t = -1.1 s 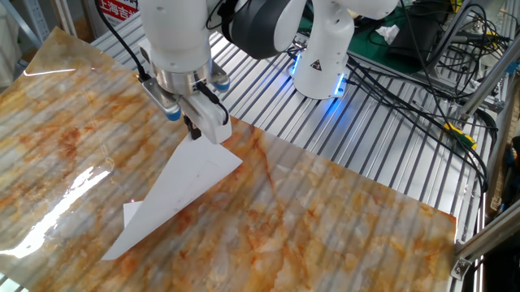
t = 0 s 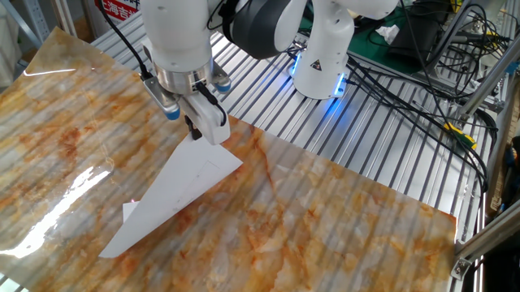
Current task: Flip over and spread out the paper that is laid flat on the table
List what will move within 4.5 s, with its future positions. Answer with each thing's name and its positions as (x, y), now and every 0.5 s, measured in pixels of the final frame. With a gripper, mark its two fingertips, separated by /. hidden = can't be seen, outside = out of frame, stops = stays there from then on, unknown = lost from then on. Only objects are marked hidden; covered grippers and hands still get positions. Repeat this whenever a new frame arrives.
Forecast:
white sheet of paper: (172, 191) (172, 191) (172, 191) (172, 190) (172, 195) (176, 202) stops
gripper: (196, 136)/(196, 136) (196, 136)/(196, 136) (197, 137)/(197, 137) (199, 137)/(199, 137) (199, 137)/(199, 137) (199, 137)/(199, 137) (199, 137)/(199, 137) (190, 126)/(214, 152) (201, 137)/(229, 161) (202, 143)/(232, 165)

